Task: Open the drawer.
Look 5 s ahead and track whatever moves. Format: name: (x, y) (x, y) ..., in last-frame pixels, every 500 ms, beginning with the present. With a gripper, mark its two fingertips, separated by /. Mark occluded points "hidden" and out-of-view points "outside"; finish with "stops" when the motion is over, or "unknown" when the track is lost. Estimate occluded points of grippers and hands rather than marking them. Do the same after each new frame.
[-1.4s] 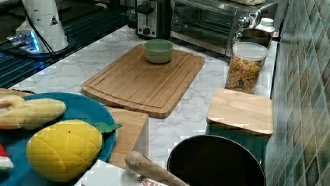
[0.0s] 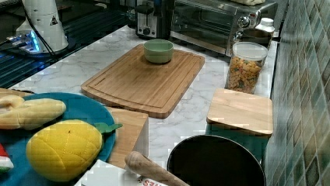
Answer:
wooden drawer with black handle: (58, 138) (58, 138) (58, 138) (58, 138) (58, 138) (58, 138) (58, 138) (58, 137) (60, 134) (62, 131) (72, 116)
black robot gripper: outside outside (105, 75)/(125, 63) (105, 80)/(125, 67) (105, 87)/(123, 74) (102, 95)/(120, 82) (87, 102)/(109, 93) (76, 107)/(100, 102) (76, 104)/(98, 100) (75, 101)/(96, 99) (87, 89)/(106, 87)

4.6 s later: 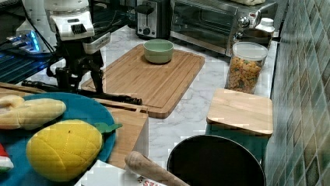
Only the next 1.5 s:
wooden drawer with black handle: (62, 131) (75, 113) (88, 95) (93, 88)
black robot gripper: (75, 100)/(96, 99) (90, 86)/(108, 84) (104, 72)/(120, 69) (109, 66)/(125, 63)

